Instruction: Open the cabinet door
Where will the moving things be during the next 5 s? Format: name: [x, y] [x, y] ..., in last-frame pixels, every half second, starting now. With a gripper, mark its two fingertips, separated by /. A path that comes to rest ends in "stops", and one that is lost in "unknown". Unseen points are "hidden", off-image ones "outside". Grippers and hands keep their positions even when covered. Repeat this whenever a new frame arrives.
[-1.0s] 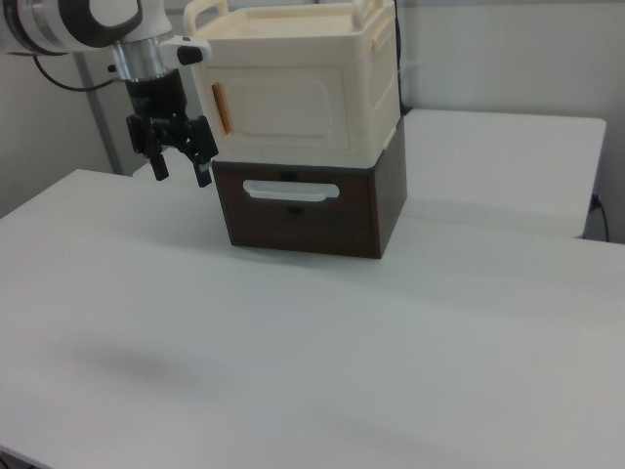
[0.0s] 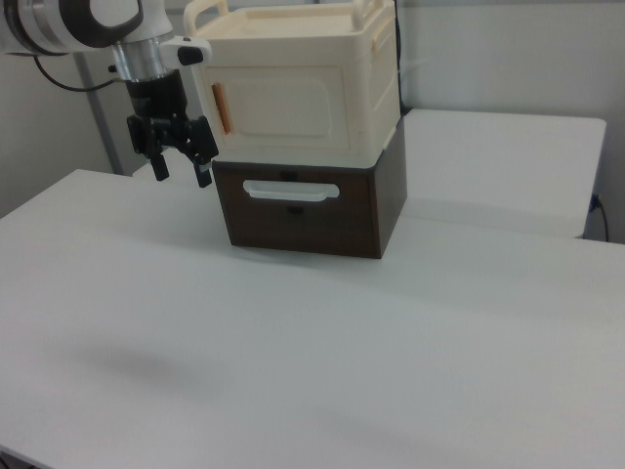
gripper: [205, 185]/[166, 180] [206, 182]/[166, 177] [210, 168]/[166, 166] [221, 143]/[180, 142] [241, 111]/[205, 111] [232, 112]/[216, 112] [226, 106]/[213, 106] [222, 106]/[211, 106] [226, 102]/[214, 102] [222, 102]/[217, 102] [218, 107]/[212, 107]

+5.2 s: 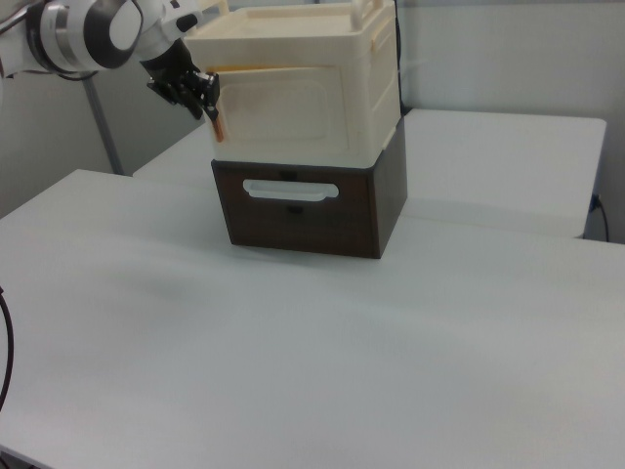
cream cabinet door with brown handle: [277, 111] [277, 112] [276, 113] [275, 113] [275, 115] [273, 119] [278, 124] [308, 134] [334, 142] [340, 141] [346, 141]
gripper: [215, 117]/[202, 116] [211, 131]/[177, 129] [201, 102]/[164, 99] [191, 76]/[154, 74] [191, 72]/[154, 70] [209, 78]/[173, 77] [219, 91]/[180, 95] [286, 116]/[239, 124] [284, 134]/[236, 140] [277, 153]/[229, 158] [267, 172]/[220, 171]

